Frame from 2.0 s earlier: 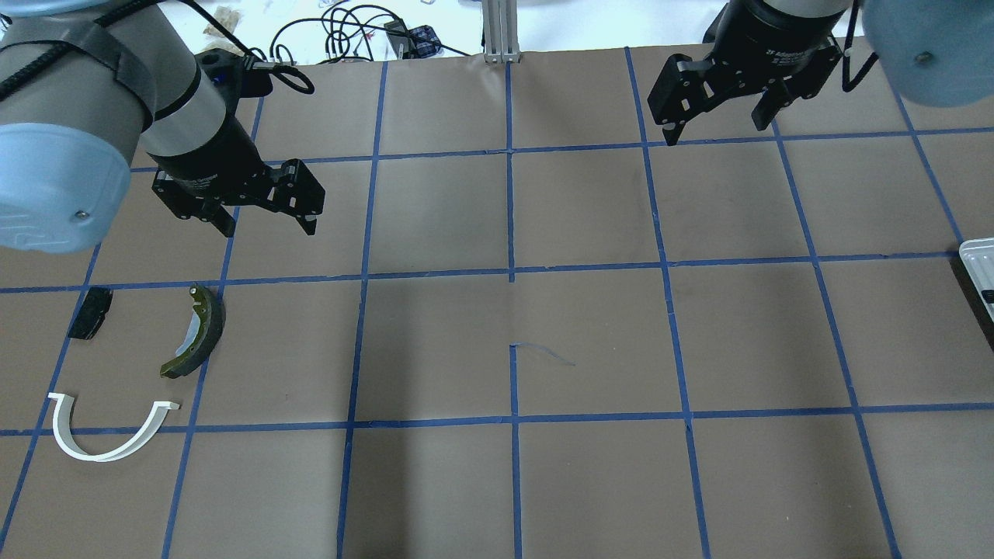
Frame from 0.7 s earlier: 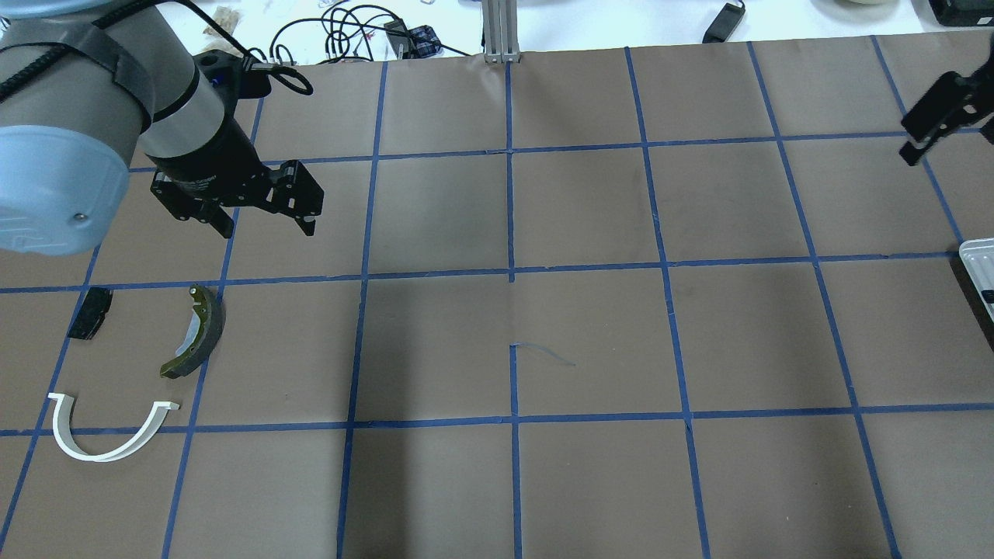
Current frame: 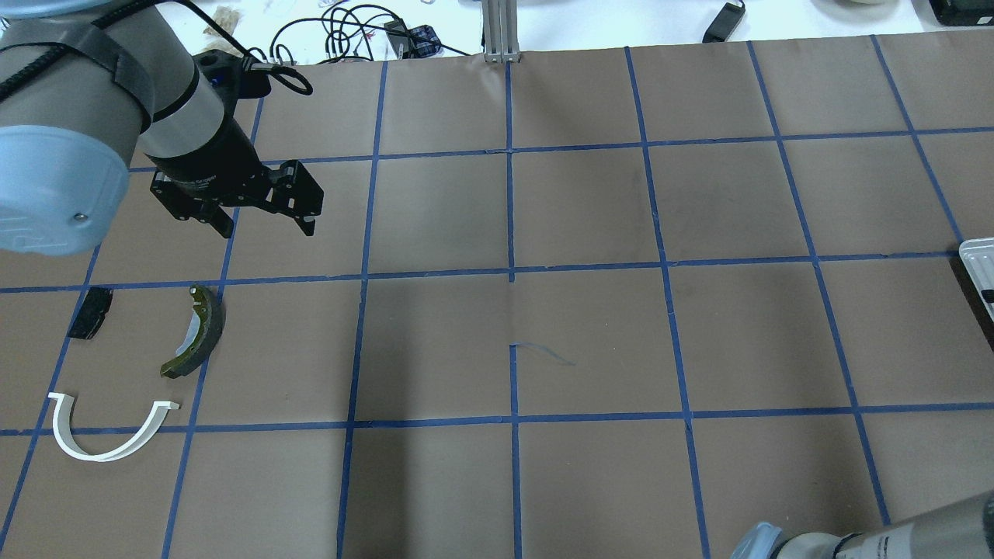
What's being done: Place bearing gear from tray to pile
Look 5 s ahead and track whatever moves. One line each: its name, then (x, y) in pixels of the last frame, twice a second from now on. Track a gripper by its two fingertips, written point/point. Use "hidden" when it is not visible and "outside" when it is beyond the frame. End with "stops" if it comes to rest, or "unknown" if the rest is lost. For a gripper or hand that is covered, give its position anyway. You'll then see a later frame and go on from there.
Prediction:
robot's right gripper: outside outside outside outside outside outside outside outside outside outside (960, 221)/(966, 210)

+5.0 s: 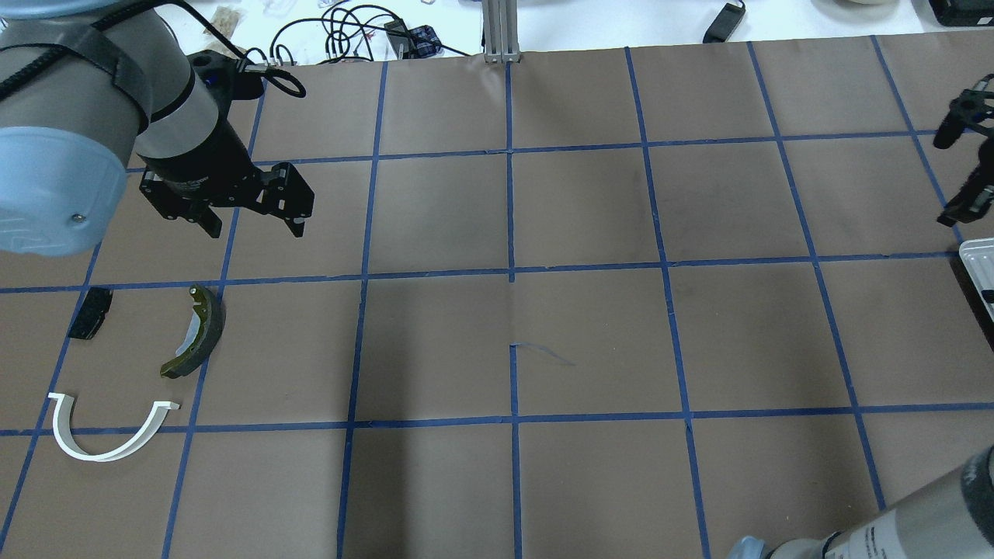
small black bearing gear: (944, 220) (764, 201) (583, 236) (485, 296) (461, 315) stops
robot's left gripper: (224, 232)/(300, 231) (224, 232)/(300, 231) (224, 233)/(299, 232) (218, 232)/(293, 234) (218, 228)/(293, 230) (257, 223)/(328, 225) (344, 252)/(408, 248) (398, 275)/(458, 268) (419, 290)/(476, 284) (426, 308)/(478, 304) (432, 316)/(477, 312)
robot's right gripper: (955, 219)/(961, 209) (770, 194)/(781, 187) (579, 237)/(593, 234) (479, 299)/(495, 295) (463, 284)/(508, 276) (605, 207)/(662, 194) (815, 194)/(862, 167) (986, 232)/outside outside outside outside

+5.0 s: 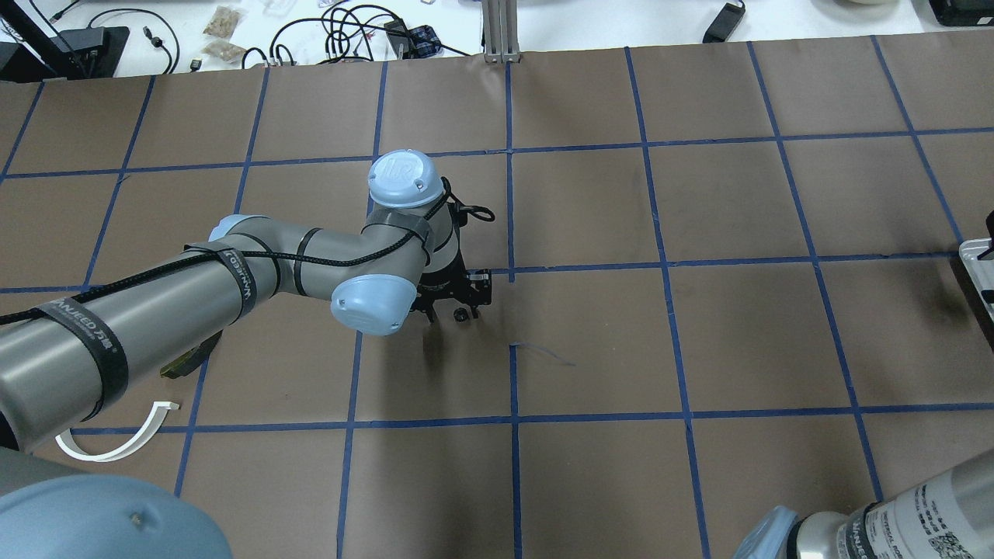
small black bearing gear: (461, 315) (461, 315) (457, 315) (408, 275) (329, 239) (182, 248) (120, 282) (142, 308) (154, 321) (165, 334) (166, 335)
small black bearing gear: (988, 295) (988, 295) (988, 295) (990, 285) (967, 267) (835, 232) (640, 231) (488, 294) (473, 320) (464, 343) (464, 343)
robot's left gripper: (433, 317)/(477, 312) (437, 317)/(471, 314) (445, 317)/(461, 316) (433, 291)/(447, 290) (322, 230)/(336, 229) (174, 247)/(188, 246) (114, 282)/(128, 281) (137, 309)/(150, 308) (152, 327)/(164, 325) (154, 331)/(168, 329) (132, 309)/(180, 304)
robot's right gripper: outside outside/(990, 264) outside/(992, 280) outside (992, 271)/(992, 257) (841, 228)/(848, 217) (653, 235)/(665, 227) (517, 296)/(530, 290) (456, 327)/(472, 322) (434, 282)/(485, 270) (521, 184)/(583, 170)

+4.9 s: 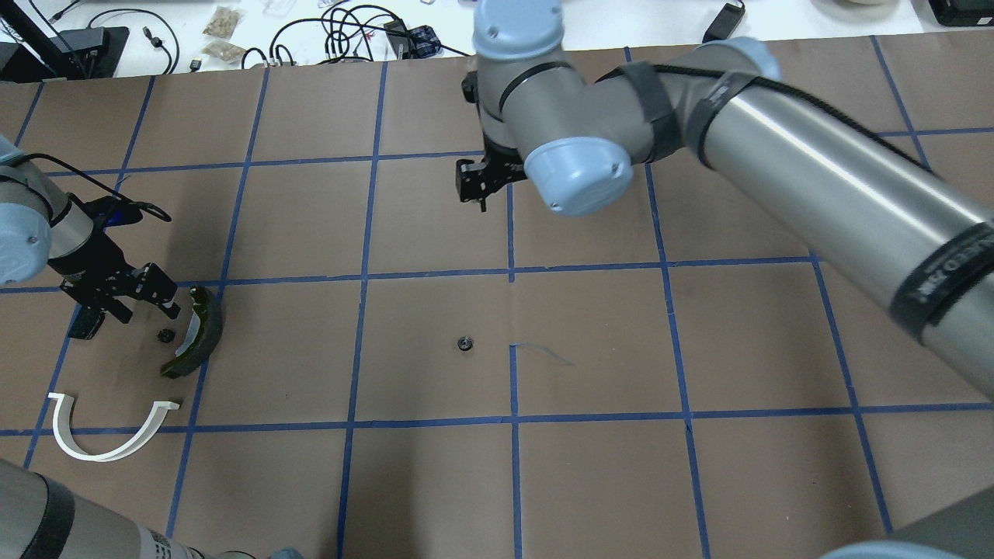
robot's left gripper: (137, 320)/(176, 316) (158, 252)/(210, 251) (255, 205)/(310, 213) (357, 243)/(415, 246) (418, 296)/(474, 296) (436, 330)/(484, 329) (440, 336)/(483, 335) (442, 341)/(482, 340) (443, 342)/(481, 341) (449, 345)/(475, 344) (452, 334)/(466, 333)
robot's right gripper: (489, 208)/(549, 194) (632, 135)/(702, 122) (671, 176)/(751, 163) (673, 163)/(756, 152) (683, 157)/(768, 151) (689, 157)/(774, 151) (690, 160)/(775, 154) (690, 171)/(775, 165) stops

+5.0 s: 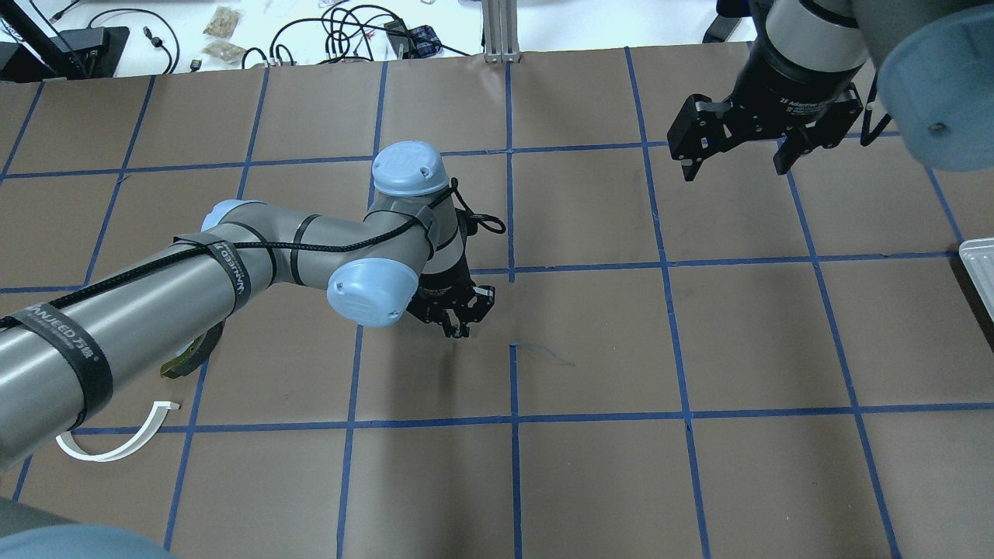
small black bearing gear: (458, 332) (377, 258) (250, 266) (123, 282) (127, 314) (135, 330) (141, 334) (144, 338) stops
robot's left gripper: (451, 333)/(465, 332) (377, 259)/(392, 258) (222, 244)/(237, 243) (119, 282)/(132, 281) (118, 320)/(131, 319) (128, 331)/(141, 330) (134, 336)/(147, 334) (137, 339)/(150, 337) (130, 337)/(154, 335) (104, 307)/(148, 303) (94, 215)/(156, 215)

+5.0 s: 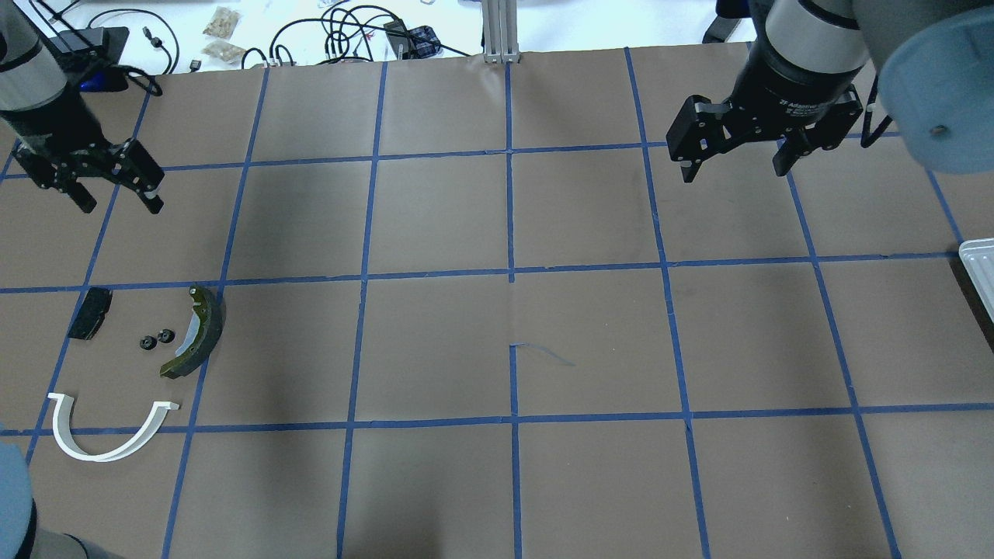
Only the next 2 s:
robot's left gripper: (95, 212)/(157, 212) (168, 156)/(240, 163) (251, 164)/(323, 170) (239, 180)/(312, 186) (216, 179)/(290, 184)

